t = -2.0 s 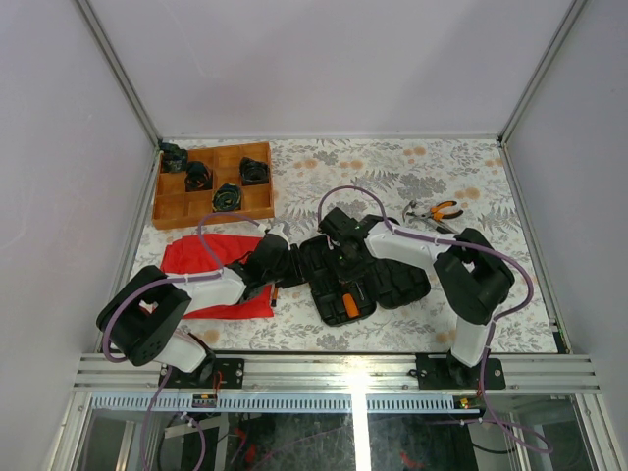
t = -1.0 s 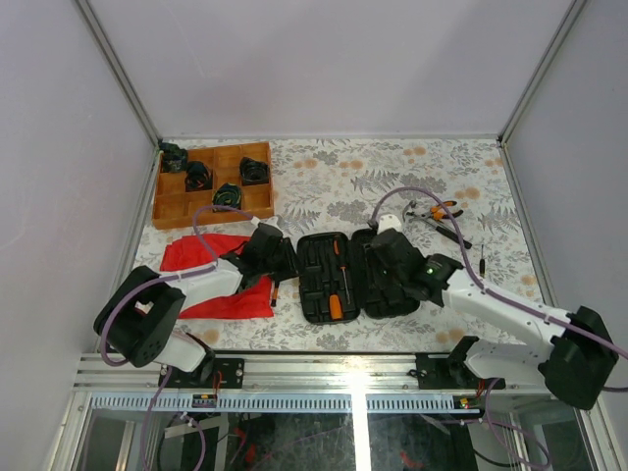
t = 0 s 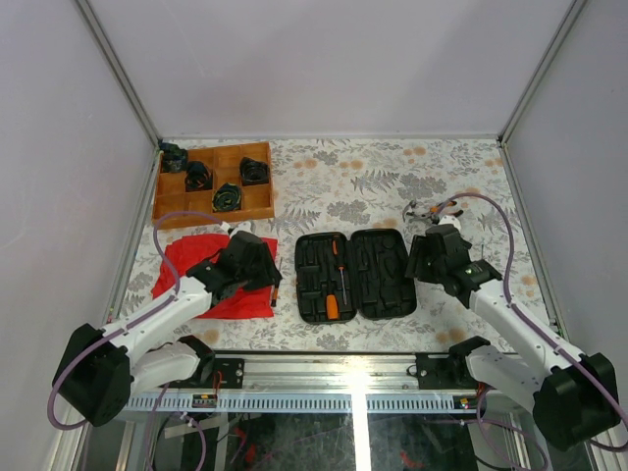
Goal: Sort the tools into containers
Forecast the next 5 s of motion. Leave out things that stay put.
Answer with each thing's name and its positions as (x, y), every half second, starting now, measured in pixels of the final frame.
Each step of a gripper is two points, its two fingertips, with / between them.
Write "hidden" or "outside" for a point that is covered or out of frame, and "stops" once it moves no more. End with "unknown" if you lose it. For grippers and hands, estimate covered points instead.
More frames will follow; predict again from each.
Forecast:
black-handled claw hammer: (435, 225) (435, 225) (435, 225) (435, 225) (435, 225) (435, 225) (434, 226) (430, 229) (426, 233) stops
robot's left gripper: (266, 279)/(280, 275) (259, 265)/(282, 260) (250, 256)/(281, 252) (248, 257)/(280, 253) (248, 257)/(280, 254) (249, 258)/(281, 254) (249, 258)/(281, 254) (249, 259)/(281, 255) (249, 259)/(281, 256) (261, 271)/(281, 269) (277, 286)/(290, 285)
robot's right gripper: (406, 267)/(423, 270) (406, 254)/(425, 260) (407, 230)/(427, 238) (415, 206)/(436, 214) (433, 220)/(455, 225) (431, 226)/(453, 230) (432, 230)/(453, 233) (430, 238)/(443, 240) (428, 237)/(444, 239) (424, 239)/(436, 241) (415, 245)/(425, 246)

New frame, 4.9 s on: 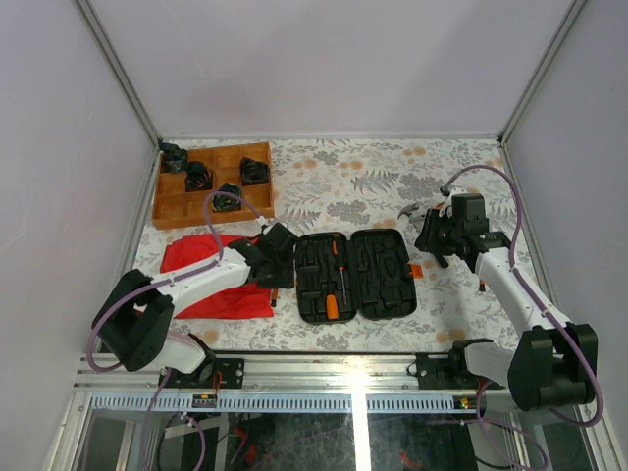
small orange and black screwdriver: (277, 285) (277, 285) (281, 285) (284, 272) (288, 256) (298, 258) (308, 261) (316, 262) (325, 259) (328, 254) (328, 253)
robot's left gripper: (276, 285)/(290, 284) (270, 293)/(284, 293) (280, 294)/(283, 294) (284, 282)/(287, 282) (290, 268)/(292, 268) (299, 271)/(300, 271) (309, 279)/(310, 280) (313, 280)/(315, 280) (305, 272)/(318, 276) (306, 270)/(321, 275) (317, 273)/(319, 274)
robot's right gripper: (416, 243)/(425, 245) (414, 250)/(423, 251) (414, 248)/(422, 249) (414, 246)/(424, 247) (391, 238)/(405, 240) (334, 254)/(346, 250) (310, 252)/(322, 250) (309, 251)/(310, 251) (327, 245)/(327, 245) (329, 236)/(330, 237) (328, 239)/(328, 240)

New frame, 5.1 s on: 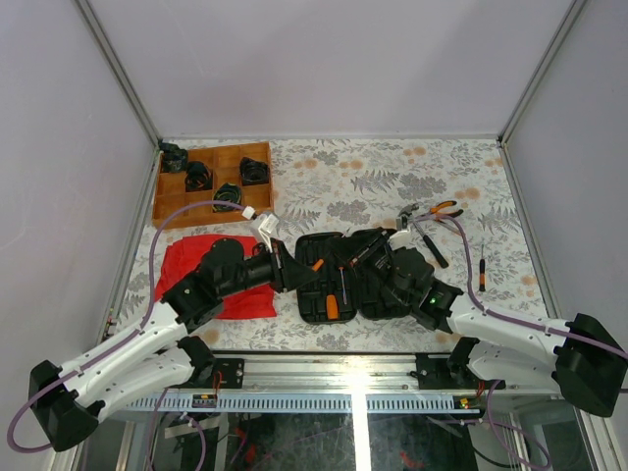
small orange and black screwdriver: (328, 253) (327, 252) (324, 258) (324, 266) (324, 271) (325, 273) (330, 270) (343, 269) (343, 274) (344, 274) (348, 271)
robot's left gripper: (317, 274)/(319, 274) (316, 268)/(318, 269) (310, 273)/(312, 274) (307, 278)/(310, 279) (306, 282)/(308, 284) (306, 283)/(309, 285) (300, 276)/(311, 284) (283, 260)/(301, 263) (286, 274)/(304, 274) (300, 292)/(316, 292) (310, 298)/(324, 299)
robot's right gripper: (328, 239)/(329, 241) (354, 239)/(367, 245) (370, 256)/(393, 231) (337, 286)/(335, 259) (326, 280)/(323, 260) (322, 276)/(321, 270) (327, 271)/(327, 268) (345, 271)/(347, 269) (346, 279)/(348, 278) (343, 280)/(345, 279) (348, 277)/(350, 276)

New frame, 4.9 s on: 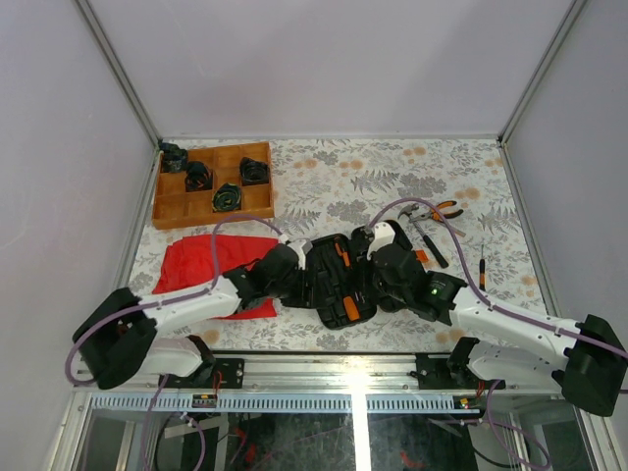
small orange and black screwdriver: (350, 272) (330, 267) (323, 270) (317, 273) stops
robot's left gripper: (313, 301)/(327, 302) (272, 267)/(290, 263) (247, 242)/(270, 241) (249, 248)/(271, 248) stops
robot's right gripper: (348, 277)/(350, 276) (328, 270)/(330, 269) (314, 269)/(316, 268) (317, 276)/(319, 275) (317, 271)/(319, 271) (308, 270)/(316, 268) (313, 268)/(319, 267) stops

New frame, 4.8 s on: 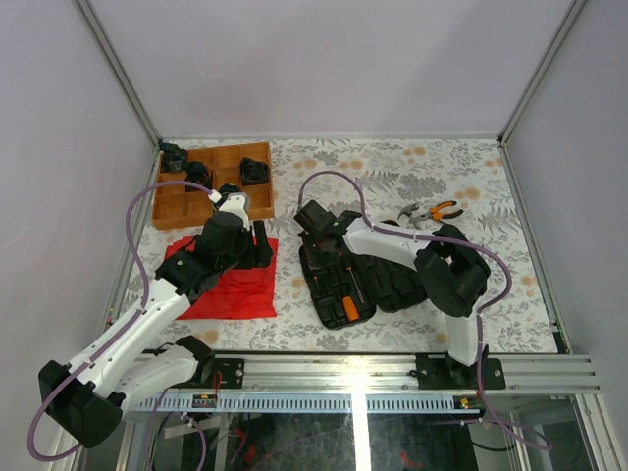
red cloth: (218, 277) (218, 277) (218, 277) (218, 277) (218, 277) (205, 283) stops
robot's left gripper: (248, 250)/(271, 250) (248, 252)/(270, 252) (246, 251)/(268, 251) (253, 256)/(274, 253) (262, 268)/(280, 262) (233, 290)/(249, 276) (229, 261)/(247, 245) (228, 251)/(251, 239) (239, 259)/(262, 250) (241, 255)/(264, 245) (243, 253)/(265, 243)
robot's right gripper: (314, 269)/(314, 269) (317, 275)/(317, 275) (313, 275)/(318, 273) (322, 275)/(331, 271) (333, 291)/(342, 287) (333, 292)/(342, 289) (348, 270)/(363, 266) (421, 244)/(440, 248) (474, 248)/(495, 262) (472, 251)/(491, 263) (473, 255)/(485, 263)

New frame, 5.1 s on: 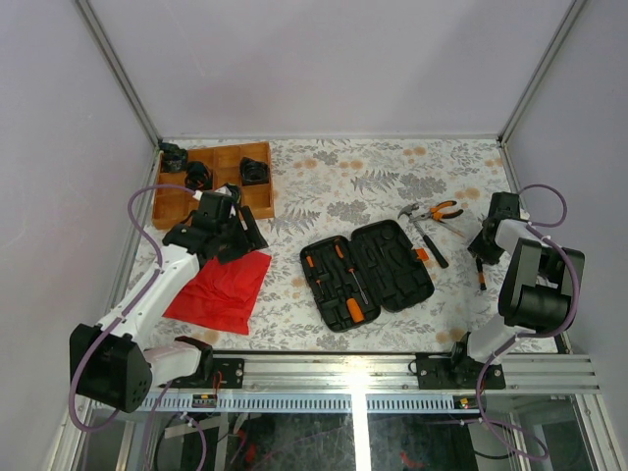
small orange and black screwdriver: (479, 268) (471, 249) (422, 242) (381, 241) (366, 242) (351, 246) (338, 252) (332, 263) (326, 274) (322, 283) (324, 285)
robot's left gripper: (244, 253)/(266, 243) (242, 251)/(265, 242) (292, 256)/(317, 258) (332, 272)/(356, 279) (338, 271)/(350, 274) (342, 273)/(346, 274) (333, 274)/(336, 275) (311, 286)/(314, 287) (310, 295)/(313, 297) (310, 309)/(312, 311) (309, 309)/(311, 311)
robot's right gripper: (476, 256)/(483, 261) (490, 242)/(492, 243) (421, 224)/(423, 225) (362, 236)/(363, 237) (350, 236)/(352, 237) (347, 237)/(350, 238) (355, 239)/(371, 240) (364, 245)/(383, 237) (345, 254)/(358, 235) (332, 281)/(342, 256) (330, 279)/(335, 253)

